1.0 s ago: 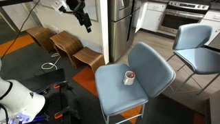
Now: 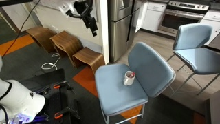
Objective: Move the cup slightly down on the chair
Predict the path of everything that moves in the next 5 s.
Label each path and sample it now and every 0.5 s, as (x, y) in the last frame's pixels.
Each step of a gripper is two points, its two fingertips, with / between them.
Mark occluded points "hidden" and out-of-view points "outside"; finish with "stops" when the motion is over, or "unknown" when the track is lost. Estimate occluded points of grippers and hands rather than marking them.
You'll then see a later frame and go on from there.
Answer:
gripper: (95, 35)/(89, 28) (116, 49)/(110, 40) (126, 60)/(121, 51) (128, 71)/(124, 62) (130, 79)/(126, 69) (132, 81)/(130, 72) (133, 82)/(130, 73) (132, 82)/(130, 75) (131, 81)/(130, 78) (130, 80)/(130, 79) (128, 79)/(128, 79)

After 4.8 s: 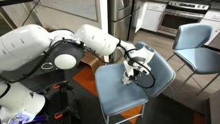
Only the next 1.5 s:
white mug with red marker: (127, 77) (122, 78) (117, 80) (116, 81)
gripper: (130, 80)/(130, 79) (124, 78)/(124, 77) (118, 82)/(118, 81) (118, 82)/(117, 80)

